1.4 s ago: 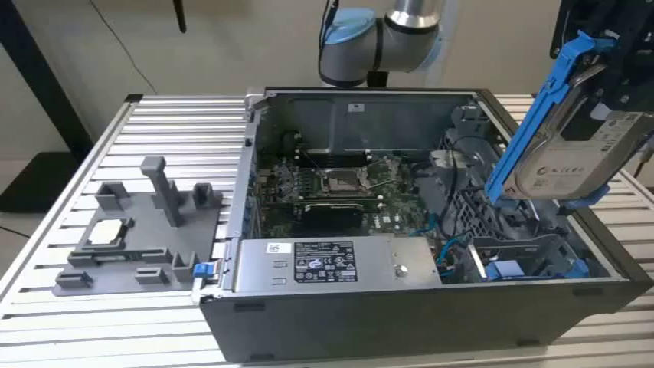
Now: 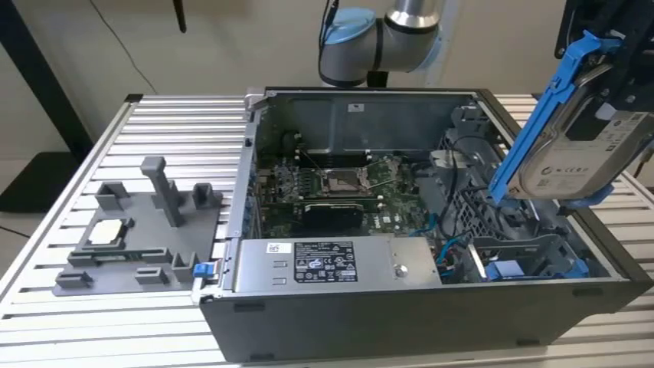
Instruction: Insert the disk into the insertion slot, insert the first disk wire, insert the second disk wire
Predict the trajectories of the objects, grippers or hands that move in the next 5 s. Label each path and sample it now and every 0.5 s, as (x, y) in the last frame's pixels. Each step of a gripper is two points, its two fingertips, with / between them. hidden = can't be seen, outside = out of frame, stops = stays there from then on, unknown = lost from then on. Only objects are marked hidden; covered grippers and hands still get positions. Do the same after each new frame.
hard disk in blue caddy: (593, 126) (593, 131) (593, 136) (592, 141) (591, 146) (589, 150) (588, 152) (586, 154) (584, 157) stops
gripper: (568, 129)/(568, 129) (568, 130)/(568, 130) (568, 135)/(568, 135) (566, 142)/(566, 142) (564, 148)/(564, 148) (562, 152)/(562, 152) (560, 155)/(560, 155) (559, 157)/(559, 157) (558, 159)/(558, 159) stops

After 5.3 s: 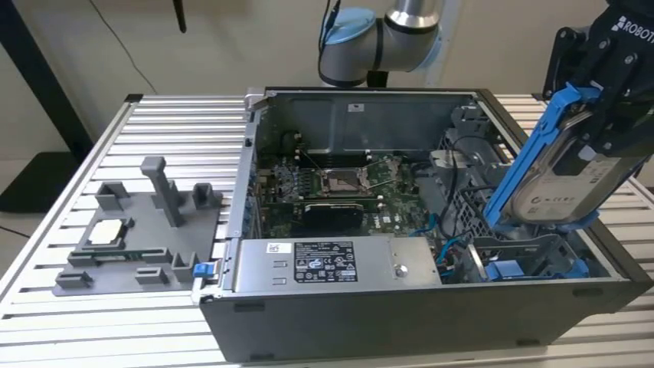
hard disk in blue caddy: (580, 162) (580, 162) (579, 163) (579, 164) (579, 165) (578, 166) (577, 167) (577, 168) (575, 170) (574, 172) (571, 176)
gripper: (555, 163)/(555, 163) (555, 164)/(555, 164) (554, 165)/(554, 165) (554, 166)/(554, 166) (553, 167)/(553, 167) (552, 168)/(552, 168) (552, 169)/(552, 169) (551, 170)/(551, 170) (550, 172)/(550, 172) stops

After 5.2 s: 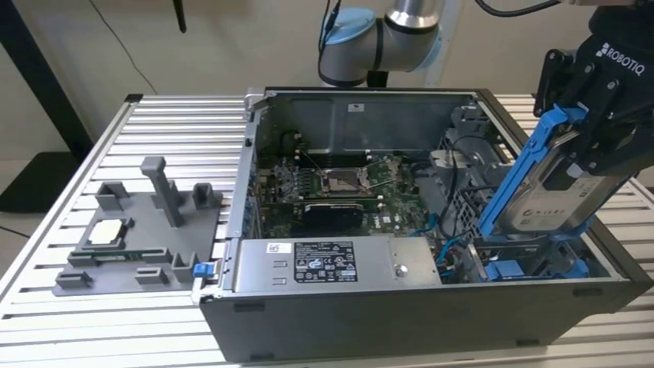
hard disk in blue caddy: (570, 177) (569, 182) (567, 187) (566, 190) (565, 192) (563, 197) (561, 201) (559, 204) (556, 210) (553, 215) (550, 221)
gripper: (546, 178)/(546, 178) (545, 182)/(545, 182) (545, 187)/(545, 187) (545, 189)/(545, 189) (543, 192)/(543, 192) (542, 195)/(542, 195) (541, 199)/(541, 199) (540, 202)/(540, 202) (538, 206)/(538, 206) (533, 212)/(533, 212) (529, 217)/(529, 217)

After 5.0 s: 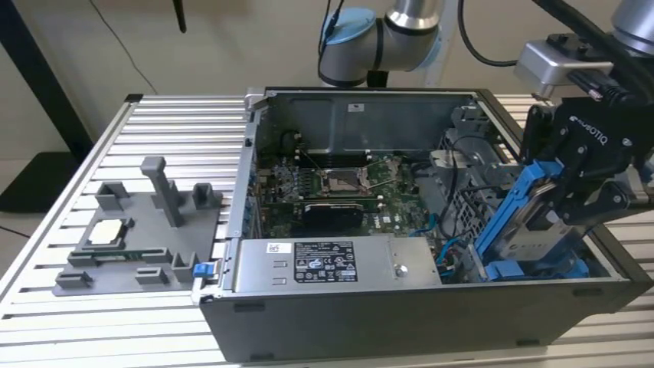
hard disk in blue caddy: (550, 221) (547, 225) (545, 230) (536, 241) (528, 253) (519, 264) (511, 276) stops
gripper: (529, 217)/(529, 217) (525, 223)/(525, 223) (524, 225)/(524, 225) (511, 188)/(554, 250) (515, 181)/(560, 243) (515, 177)/(560, 238) (511, 171)/(554, 230) (507, 164)/(548, 220) (508, 157)/(549, 213) (502, 154)/(540, 207) (497, 157)/(533, 210)

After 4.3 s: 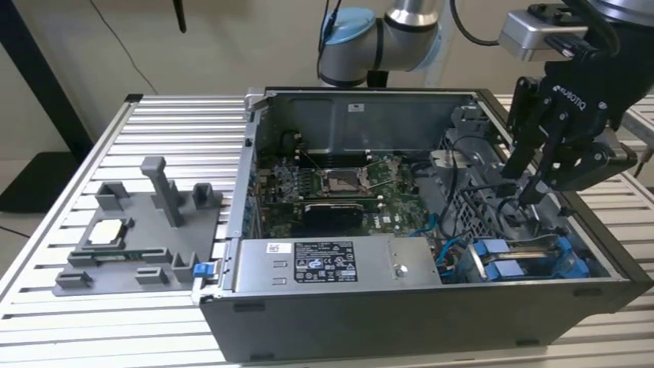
gripper: (505, 155)/(544, 209) (499, 156)/(536, 209) (506, 189)/(506, 189) (508, 188)/(508, 188) (509, 188)/(509, 188) (510, 188)/(510, 188) (510, 188)/(510, 188) (510, 189)/(510, 189) (511, 192)/(511, 192) (513, 198)/(513, 198) (517, 204)/(517, 204)

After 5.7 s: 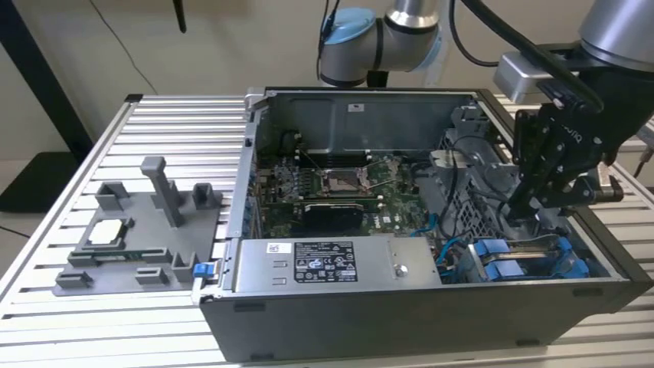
gripper: (521, 211)/(521, 211) (523, 215)/(523, 215) (525, 219)/(525, 219) (529, 224)/(529, 224) (529, 227)/(529, 227) (528, 227)/(528, 227) (528, 227)/(528, 227) (531, 230)/(531, 230) (542, 233)/(542, 233) stops

